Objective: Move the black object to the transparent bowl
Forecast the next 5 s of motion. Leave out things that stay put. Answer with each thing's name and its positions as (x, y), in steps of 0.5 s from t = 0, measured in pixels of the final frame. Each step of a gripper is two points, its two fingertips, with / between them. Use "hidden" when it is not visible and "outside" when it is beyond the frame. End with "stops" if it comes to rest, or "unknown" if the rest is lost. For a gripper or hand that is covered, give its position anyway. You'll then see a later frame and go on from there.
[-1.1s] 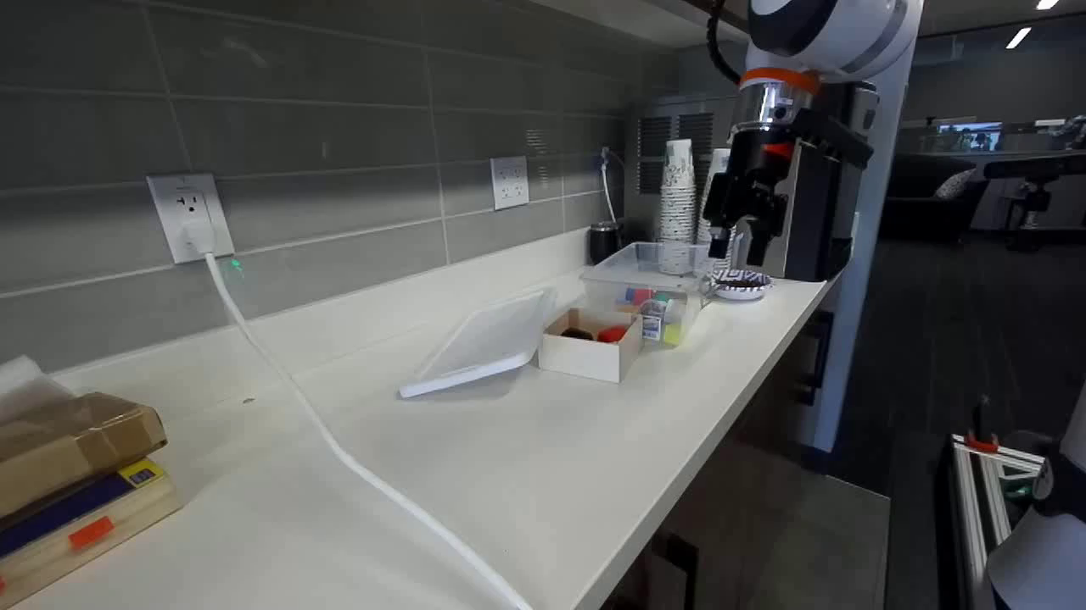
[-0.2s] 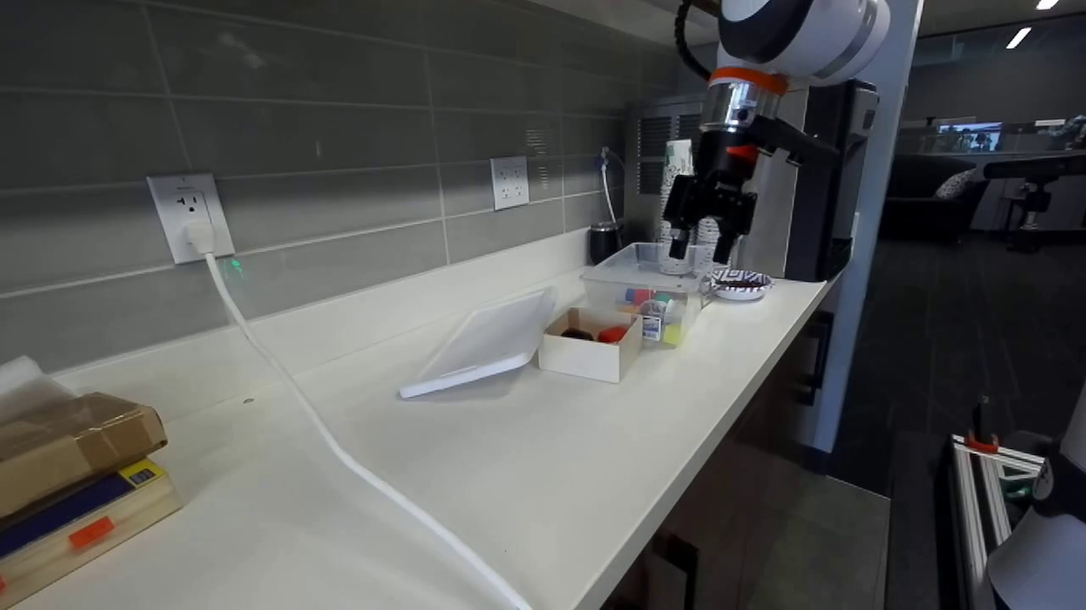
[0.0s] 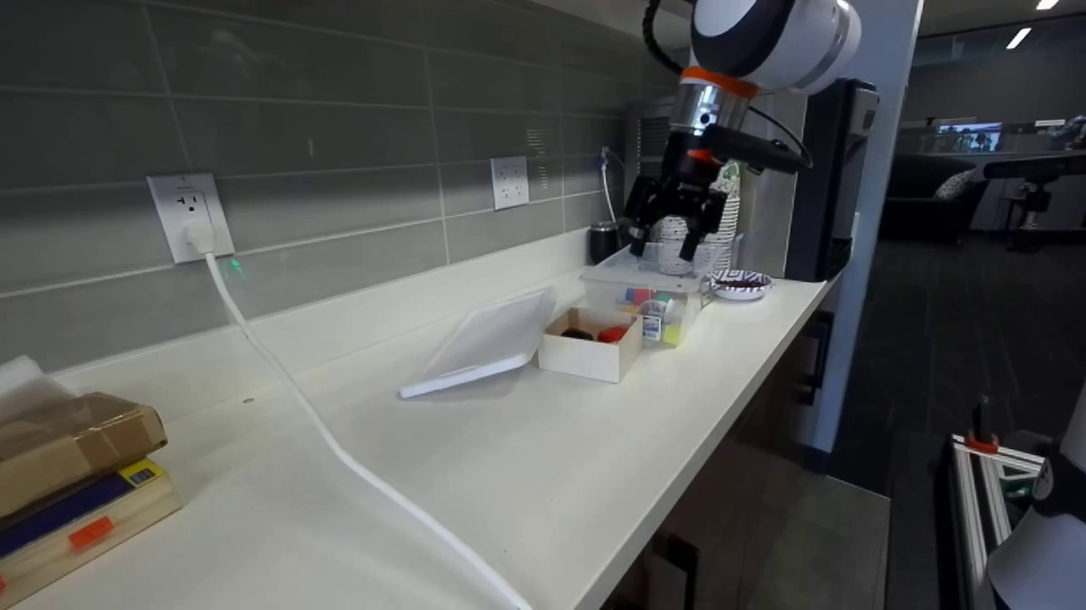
small black object: (577, 344) (577, 344) (577, 344) (577, 344) (577, 344) (577, 344) (573, 344) (572, 344) (572, 342) (575, 322) (587, 288)
gripper: (683, 260)/(638, 257) (648, 286)/(596, 290) (637, 304)/(586, 313) (617, 322)/(566, 333) (605, 320)/(555, 331) (599, 319)/(551, 331) (598, 327)/(551, 340) (583, 338)/(560, 345) (579, 336)/(564, 341) (578, 315)/(564, 319) (587, 290)/(572, 293)

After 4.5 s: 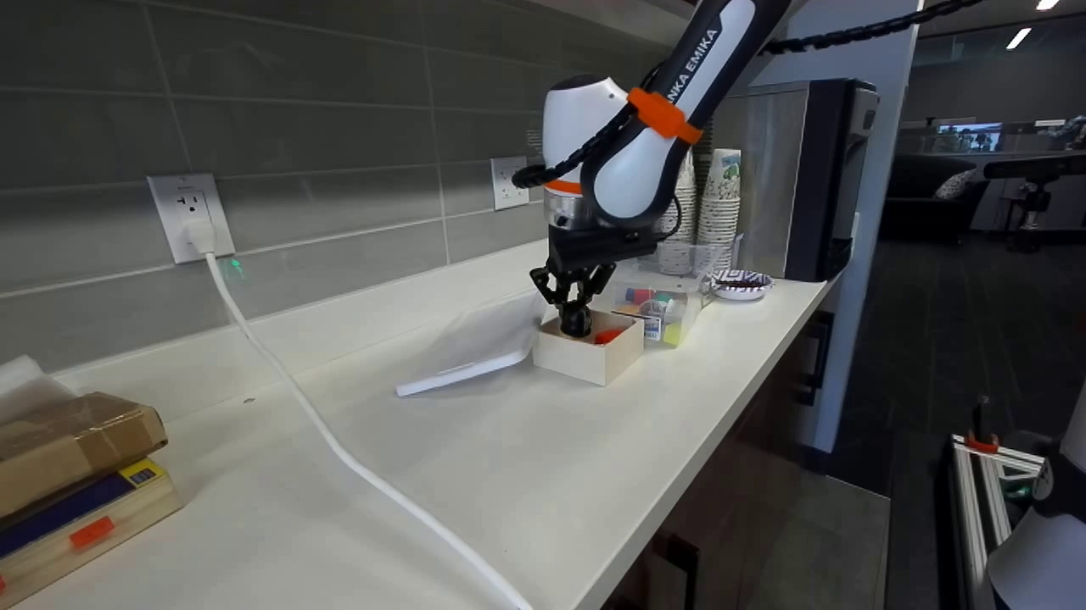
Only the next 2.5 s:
small black object: (575, 320) (588, 286) (601, 251) (609, 259) (618, 268) (624, 274)
gripper: (578, 314)/(564, 317) (588, 288)/(572, 291) (607, 247)/(591, 247) (644, 227)/(628, 225) (639, 253)/(624, 252) (633, 274)/(619, 273)

